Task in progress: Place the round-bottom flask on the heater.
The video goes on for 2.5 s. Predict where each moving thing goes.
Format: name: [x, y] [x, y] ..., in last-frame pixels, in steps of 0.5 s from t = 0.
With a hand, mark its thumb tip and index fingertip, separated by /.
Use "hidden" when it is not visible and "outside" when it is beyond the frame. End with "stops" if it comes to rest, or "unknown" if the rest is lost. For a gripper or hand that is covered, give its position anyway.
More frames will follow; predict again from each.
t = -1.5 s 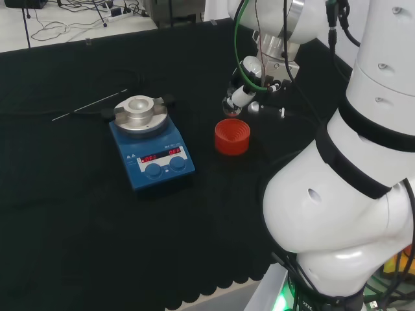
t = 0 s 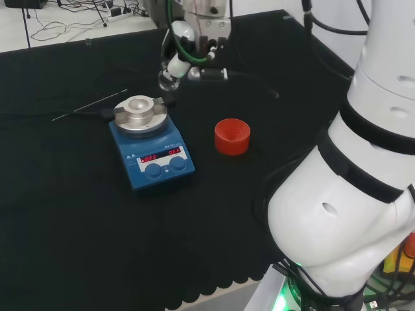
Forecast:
clear glass round-bottom flask: [168, 74] [145, 78] [131, 85] [135, 90] [138, 93] [138, 94]
robot hand: [193, 74]/[165, 77] [169, 74]/[143, 81] [153, 78]/[129, 86] [157, 80]/[133, 89] [159, 81]/[134, 91] [161, 81]/[133, 90]

